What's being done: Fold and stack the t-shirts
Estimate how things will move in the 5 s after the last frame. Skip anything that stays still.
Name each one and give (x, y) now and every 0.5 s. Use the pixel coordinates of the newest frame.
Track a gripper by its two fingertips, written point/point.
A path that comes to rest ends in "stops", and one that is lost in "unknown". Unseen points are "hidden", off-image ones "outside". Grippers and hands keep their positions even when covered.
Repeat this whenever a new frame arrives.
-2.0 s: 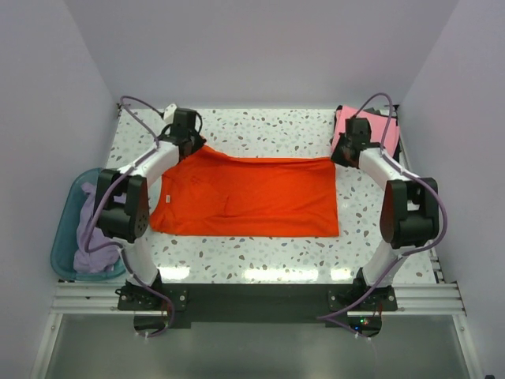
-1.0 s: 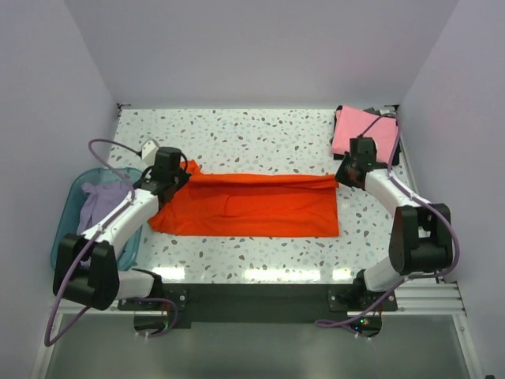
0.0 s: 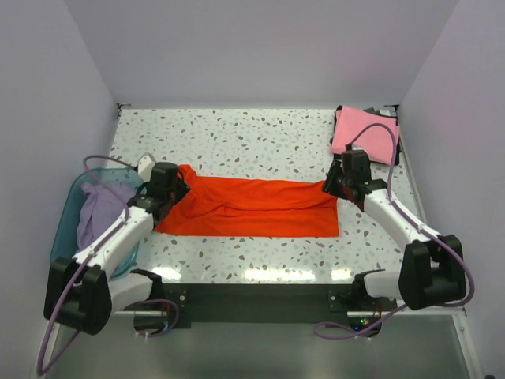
robot's left gripper: (177, 192)/(185, 185) (177, 198)/(188, 190) (179, 200)/(187, 194) (181, 202)/(181, 202) (172, 215)/(172, 215) (171, 227)/(171, 227) (172, 227)/(172, 227) (168, 226)/(169, 225) (163, 209)/(173, 199) (172, 186)/(181, 178) (169, 186)/(169, 186)
robot's right gripper: (324, 187)/(332, 190) (314, 192)/(323, 193) (314, 191)/(323, 193) (313, 191)/(322, 193) (313, 191)/(322, 192) (314, 191)/(323, 193) (319, 196)/(328, 198) (322, 206)/(330, 208) (319, 193)/(327, 194) (309, 178)/(317, 180) (306, 175)/(315, 176)

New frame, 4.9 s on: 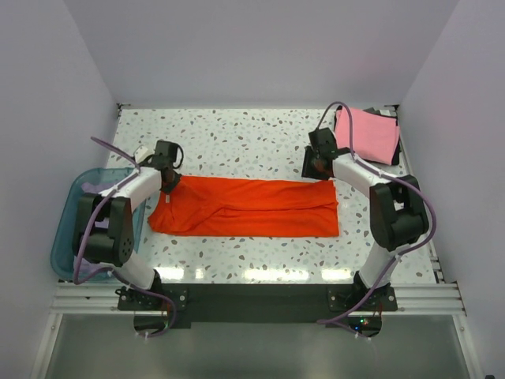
orange t-shirt: (246, 208) (246, 208) (246, 208) (246, 204) (244, 191) (231, 184) stops
robot's left gripper: (170, 186)/(171, 185) (163, 194)/(164, 193) (168, 180)/(172, 176) (185, 188)/(186, 187) (213, 131)/(223, 126) (223, 104)/(241, 98) (196, 148)/(196, 148) (189, 204)/(191, 202) (197, 226)/(205, 221) (205, 249)/(217, 244) (209, 255)/(220, 250)
robot's right gripper: (306, 175)/(315, 177) (304, 173)/(316, 175) (299, 179)/(312, 178) (299, 194)/(312, 193) (263, 227)/(276, 229) (248, 210)/(262, 210) (246, 239)/(253, 236) (241, 255)/(246, 252) (251, 236)/(265, 230) (269, 239)/(281, 235) (267, 247)/(279, 244)

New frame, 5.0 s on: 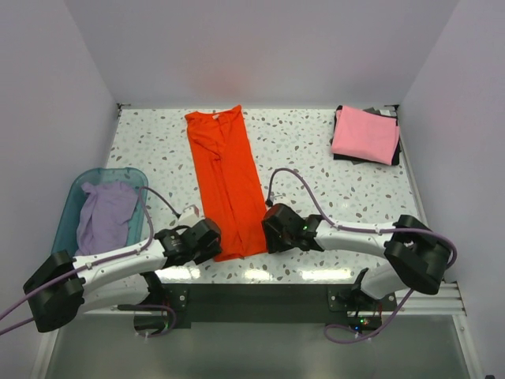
orange t-shirt: (229, 182) (229, 182) (230, 183) (231, 184) (230, 177) (230, 173) (230, 171) (231, 171) (233, 170) (235, 170) (236, 173)
robot's left gripper: (210, 255)/(220, 250) (216, 255)/(216, 255) (220, 273)/(220, 273) (217, 235)/(217, 235) (207, 198)/(207, 198) (208, 176)/(208, 176) (193, 168)/(206, 158) (215, 177)/(215, 177) (212, 163)/(212, 163) (210, 166)/(210, 166) (206, 151)/(211, 148)
robot's right gripper: (267, 247)/(279, 244) (267, 246)/(269, 246) (274, 266)/(274, 266) (269, 223)/(269, 223) (252, 185)/(252, 185) (250, 166)/(250, 166) (250, 160)/(263, 158) (245, 172)/(249, 171) (246, 162)/(250, 162) (252, 160)/(256, 160) (255, 166)/(259, 166)

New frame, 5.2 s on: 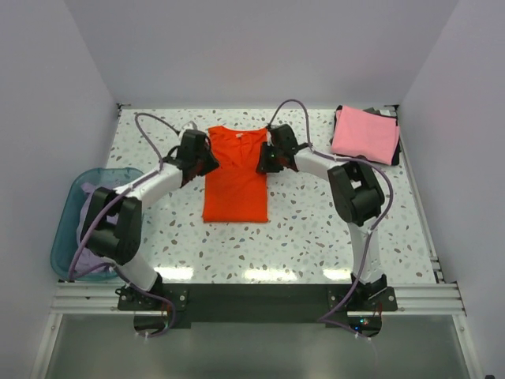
orange t-shirt: (236, 174) (243, 185) (245, 189) (245, 189) (245, 189) (245, 190) (245, 200) (250, 207) (250, 189) (250, 174) (250, 174)
robot's left gripper: (213, 167)/(218, 164) (217, 214)/(221, 211) (210, 215)/(220, 210) (201, 225)/(213, 220) (203, 233)/(212, 229) (210, 229)/(213, 228) (215, 243)/(215, 243) (218, 236)/(218, 236) (227, 172)/(227, 172) (215, 154)/(232, 144) (208, 132)/(218, 127)
robot's right gripper: (258, 171)/(262, 171) (262, 181)/(271, 181) (276, 180)/(293, 180) (270, 234)/(285, 234) (266, 238)/(278, 240) (267, 237)/(273, 238) (276, 245)/(276, 245) (285, 244)/(285, 244) (279, 177)/(279, 177) (274, 148)/(291, 151) (278, 143)/(287, 145)

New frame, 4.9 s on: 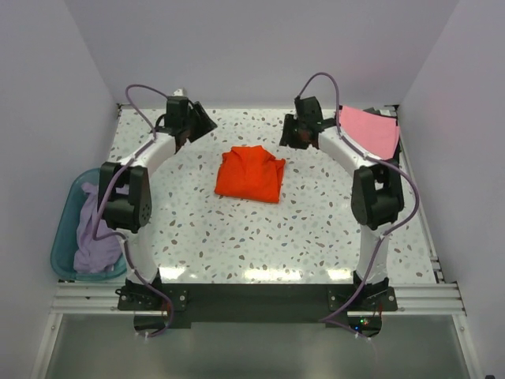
orange t-shirt: (250, 174) (250, 174) (250, 174) (249, 171) (247, 169) (245, 168) (246, 168) (246, 168) (248, 168) (284, 151) (320, 134)
robot's left gripper: (205, 133)/(216, 126) (226, 141)/(235, 140) (232, 147)/(239, 147) (233, 146)/(233, 146) (224, 129)/(224, 129) (206, 133)/(226, 128) (231, 145)/(238, 144) (247, 181)/(249, 180) (252, 179)/(255, 179) (237, 142)/(240, 142) (226, 161)/(230, 161)
robot's right gripper: (281, 144)/(290, 146) (269, 155)/(277, 156) (268, 156)/(275, 156) (271, 155)/(271, 155) (278, 142)/(278, 142) (276, 141)/(293, 144) (273, 156)/(292, 161) (266, 161)/(281, 165) (266, 167)/(267, 167) (296, 147)/(296, 147) (330, 111)/(330, 111)

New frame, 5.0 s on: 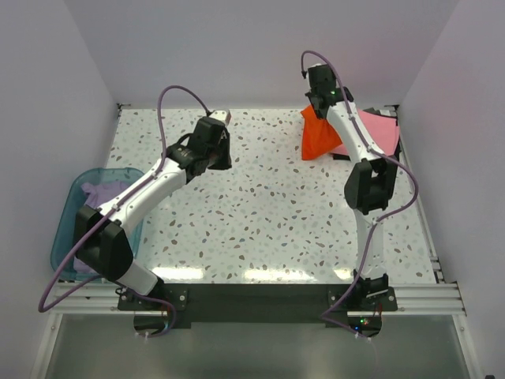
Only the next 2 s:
orange t-shirt: (320, 134) (336, 122) (356, 121) (361, 132) (363, 131)
robot's left gripper: (226, 161)/(230, 161) (229, 163)/(232, 163) (230, 169)/(233, 169) (230, 170)/(236, 171) (225, 177)/(230, 178)
robot's right gripper: (330, 111)/(330, 111) (341, 98)/(342, 98) (378, 107)/(380, 106) (361, 110)/(388, 114) (293, 142)/(320, 143)

